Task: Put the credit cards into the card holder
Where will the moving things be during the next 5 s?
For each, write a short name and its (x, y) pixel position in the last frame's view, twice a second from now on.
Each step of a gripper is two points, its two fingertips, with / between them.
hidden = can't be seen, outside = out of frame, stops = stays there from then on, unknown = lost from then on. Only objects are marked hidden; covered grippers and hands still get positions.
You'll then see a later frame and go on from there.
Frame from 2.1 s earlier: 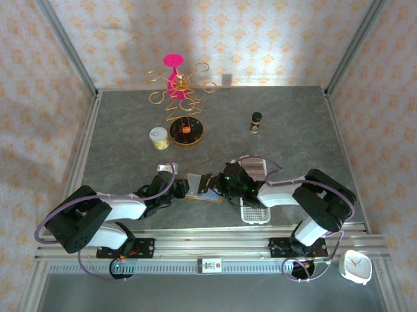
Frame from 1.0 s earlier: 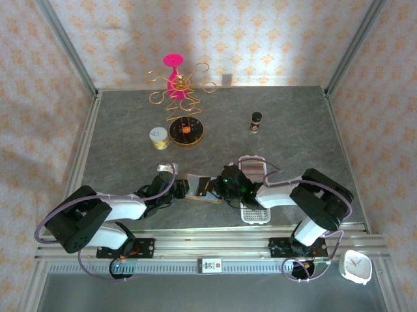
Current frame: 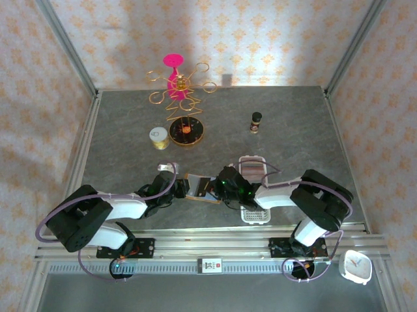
robot's right gripper: (207, 188)/(207, 188) (205, 187)/(205, 187) (208, 185)/(211, 186) (205, 183)/(205, 183) (202, 181)/(202, 181) (205, 171)/(213, 173) (235, 140)/(255, 150) (220, 165)/(235, 169) (212, 182)/(221, 184) stops

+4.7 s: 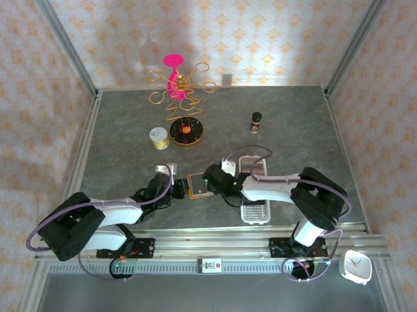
robot's left gripper: (183, 181)/(187, 181) (183, 181)/(187, 181) (184, 182)/(187, 182) (183, 182)/(186, 182) (181, 181)/(184, 181) (172, 177)/(175, 177) (169, 176)/(172, 175) (172, 176)/(175, 175) stops
robot's right gripper: (213, 183)/(223, 185) (212, 183)/(222, 185) (204, 183)/(214, 185) (197, 181)/(206, 183) (193, 181)/(202, 183) (181, 171)/(190, 173) (209, 149)/(222, 142) (240, 193)/(246, 169) (254, 199)/(255, 177) (254, 196)/(253, 184) (254, 193)/(254, 189)

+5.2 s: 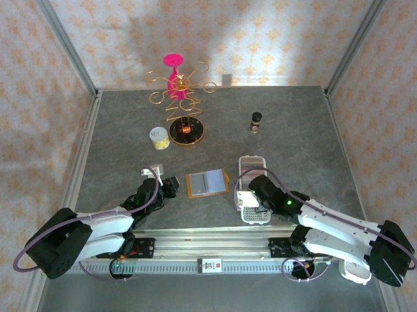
robot's left gripper: (174, 178)/(176, 178) (174, 179)/(177, 178) (175, 179)/(178, 178) (178, 180)/(181, 179) (185, 182)/(187, 182) (194, 185)/(196, 185) stops
robot's right gripper: (255, 192)/(254, 189) (255, 191)/(255, 190) (255, 189)/(255, 189) (244, 175)/(244, 175) (216, 171)/(217, 170) (212, 176)/(212, 176) (212, 174)/(212, 174) (213, 177)/(213, 177) stops

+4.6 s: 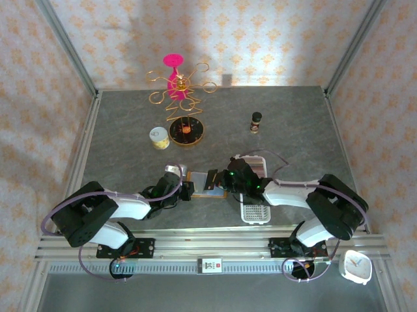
black credit card: (210, 180) (210, 180) (210, 181) (209, 182) (208, 184) (206, 184) (205, 184) (204, 185) (203, 184) stops
robot's left gripper: (192, 184)/(193, 184) (192, 184)/(193, 184) (192, 184)/(193, 184) (192, 184)/(193, 184) (192, 184)/(193, 184) (187, 179)/(193, 180) (183, 181)/(191, 181) (185, 181)/(191, 181) stops
robot's right gripper: (215, 179)/(215, 179) (215, 179)/(215, 179) (215, 179)/(215, 179) (214, 181)/(214, 181) (211, 183)/(212, 183) (212, 184)/(212, 184) (211, 184)/(211, 184) (208, 184)/(208, 184) stops

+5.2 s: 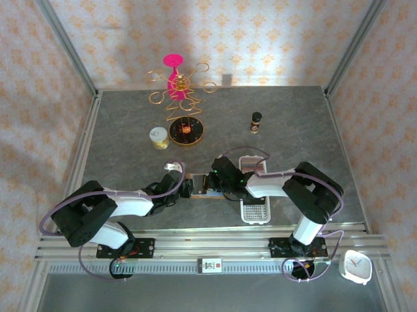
robot's right gripper: (206, 182)/(207, 182) (207, 182)/(207, 182) (206, 182)/(206, 182) (204, 182)/(204, 182) (208, 176)/(211, 177) (212, 179)/(218, 180) (213, 181)/(220, 182) (211, 181)/(218, 183) (211, 181)/(215, 182) (213, 179)/(213, 179) (203, 178)/(208, 180)

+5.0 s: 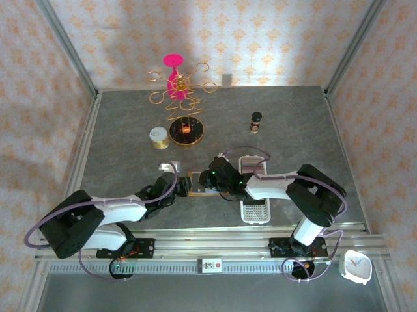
robot's left gripper: (184, 178)/(189, 178) (173, 176)/(179, 175) stops
robot's right gripper: (202, 178)/(207, 180) (194, 179)/(202, 181) (194, 170)/(204, 172) (223, 153)/(245, 139) (249, 195)/(253, 171) (254, 200)/(253, 177) (253, 199)/(251, 177) (254, 196)/(253, 180) (255, 195)/(254, 186) stops

